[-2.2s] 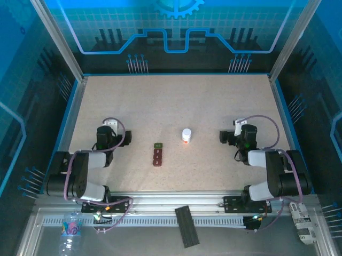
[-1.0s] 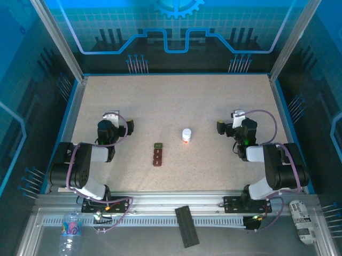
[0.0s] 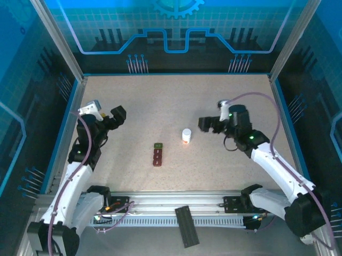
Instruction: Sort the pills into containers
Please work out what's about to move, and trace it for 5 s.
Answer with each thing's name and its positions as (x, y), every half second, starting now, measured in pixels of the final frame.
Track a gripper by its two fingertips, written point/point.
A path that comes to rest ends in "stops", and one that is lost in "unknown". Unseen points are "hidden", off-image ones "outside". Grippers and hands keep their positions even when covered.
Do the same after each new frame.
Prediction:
red and green pill organizer: (158, 155) (158, 155) (158, 155) (153, 154) (151, 152) (149, 150) stops
robot's left gripper: (105, 114)/(121, 107) (110, 133)/(125, 123) (110, 123)/(125, 113) (109, 123)/(124, 113) (106, 125)/(120, 113) (112, 140)/(124, 127) (113, 141)/(125, 128) stops
robot's right gripper: (201, 119)/(218, 118) (168, 164)/(183, 157) (151, 165)/(166, 161) (135, 163)/(149, 159) (140, 142)/(154, 138) (143, 140)/(155, 136) (145, 154)/(156, 150) (149, 156)/(161, 149) (149, 161)/(158, 151) (149, 160)/(158, 151) (150, 157)/(156, 151)

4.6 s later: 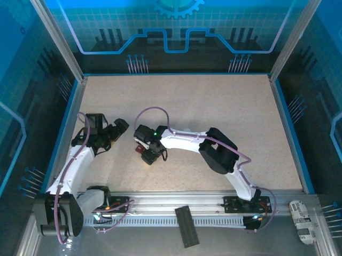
red and green pill organizer: (146, 153) (148, 151) (153, 139) (152, 135) (150, 137) (149, 137) (149, 137) (149, 138) (149, 138) (150, 139) (153, 145)
robot's left gripper: (114, 140)/(126, 127) (114, 139)/(126, 126) (123, 135)/(132, 121) (136, 133)/(141, 120) (138, 132)/(143, 118) (139, 132)/(144, 118) (139, 132)/(144, 119) (137, 134)/(143, 121) (138, 134)/(144, 121) (139, 133)/(145, 120) (140, 126)/(145, 113)
robot's right gripper: (149, 160)/(158, 150) (150, 156)/(154, 152) (156, 148)/(160, 145) (152, 142)/(157, 139) (149, 145)/(154, 142) (150, 145)/(154, 142) (150, 146)/(155, 143) (150, 146)/(154, 143) (149, 147)/(154, 144) (149, 147)/(154, 144) (152, 152)/(157, 149)

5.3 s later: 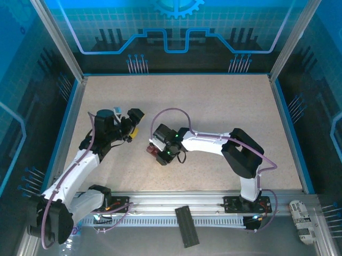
robot's left gripper: (138, 129)/(144, 115) (137, 132)/(144, 118) (137, 133)/(145, 119) (137, 135)/(145, 122) (131, 144)/(144, 134) (133, 156)/(150, 152) (138, 156)/(156, 158) (141, 154)/(159, 158) stops
robot's right gripper: (161, 161)/(165, 157) (166, 164)/(172, 153) (170, 159)/(176, 149) (174, 153)/(180, 143) (167, 147)/(176, 140) (165, 148)/(175, 142) stops

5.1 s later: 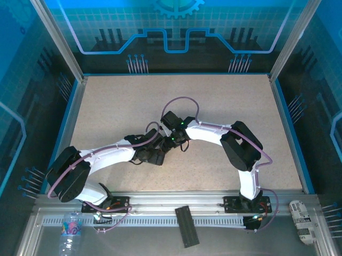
robot's left gripper: (141, 154)/(159, 159) (136, 151)/(154, 155) (133, 147)/(151, 149) (133, 147)/(152, 148) (134, 137)/(152, 133) (140, 159)/(155, 152) (148, 157)/(162, 149) (150, 156)/(163, 147) (152, 146)/(163, 136) (146, 136)/(158, 126) (143, 150)/(154, 141)
robot's right gripper: (164, 148)/(174, 143) (164, 148)/(173, 143) (164, 149)/(173, 144) (164, 148)/(173, 144) (164, 148)/(175, 143) (166, 147)/(176, 142) (168, 151)/(177, 147) (168, 150)/(175, 148) (167, 146)/(174, 144) (164, 141)/(174, 139) (169, 132)/(181, 129)

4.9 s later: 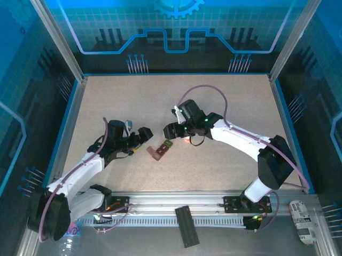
red and green pill organizer: (163, 150) (163, 150) (164, 149) (169, 143) (173, 135) (175, 132) stops
white pill bottle with orange label: (188, 134) (188, 134) (188, 134) (188, 134) (189, 134) (189, 134) (189, 134) (189, 135) (191, 136) (192, 131) (187, 126)
robot's left gripper: (141, 145)/(152, 135) (148, 164)/(160, 155) (153, 161)/(166, 153) (161, 152)/(174, 143) (164, 137)/(176, 127) (154, 134)/(166, 125) (145, 139)/(157, 130) (144, 142)/(155, 133) (144, 142)/(155, 133) (143, 139)/(157, 133) (163, 128)/(177, 135)
robot's right gripper: (166, 134)/(177, 131) (189, 122)/(207, 123) (200, 136)/(216, 139) (201, 140)/(216, 143) (202, 141)/(216, 144) (196, 134)/(211, 135) (184, 127)/(198, 124) (184, 131)/(196, 128) (186, 131)/(192, 130) (190, 129)/(196, 127) (183, 118)/(189, 117)

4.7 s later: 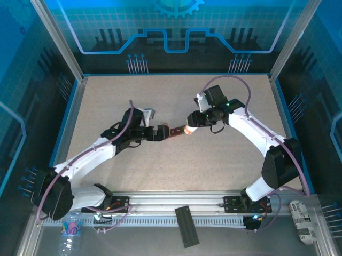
white pill bottle with orange label: (191, 127) (184, 125) (175, 127) stops
robot's left gripper: (153, 131)/(168, 132) (164, 128)/(177, 138) (168, 124)/(179, 135) (171, 127)/(178, 135) (172, 129)/(178, 136) (173, 131)/(178, 136) (171, 129)/(176, 134) (170, 131)/(175, 136) stops
robot's right gripper: (189, 123)/(195, 123) (182, 120)/(187, 119) (175, 124)/(179, 124) (172, 125)/(177, 124) (172, 126)/(177, 125) (172, 126)/(177, 126) (177, 122)/(186, 123) (185, 119)/(195, 122) (174, 118)/(184, 120) (173, 119)/(179, 121) (176, 122)/(180, 122)

